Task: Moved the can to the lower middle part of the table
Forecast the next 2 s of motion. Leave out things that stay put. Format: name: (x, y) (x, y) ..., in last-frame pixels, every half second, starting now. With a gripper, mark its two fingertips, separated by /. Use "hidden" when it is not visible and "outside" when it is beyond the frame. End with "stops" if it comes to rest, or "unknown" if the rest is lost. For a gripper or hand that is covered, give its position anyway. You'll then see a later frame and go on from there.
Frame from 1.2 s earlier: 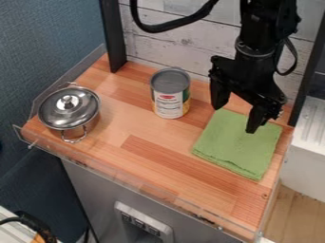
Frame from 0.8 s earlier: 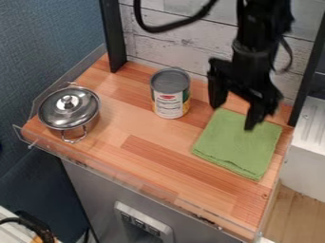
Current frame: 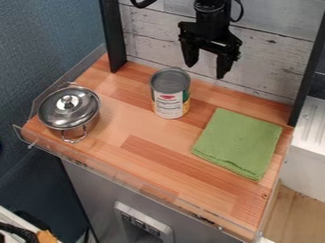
labeled tin can: (170, 93) (170, 94) (170, 96) (162, 116) (157, 130)
black robot gripper: (189, 66)/(220, 78) (176, 64)/(205, 75) (165, 78)/(192, 90) (158, 99)/(186, 111) (154, 111)/(182, 124)

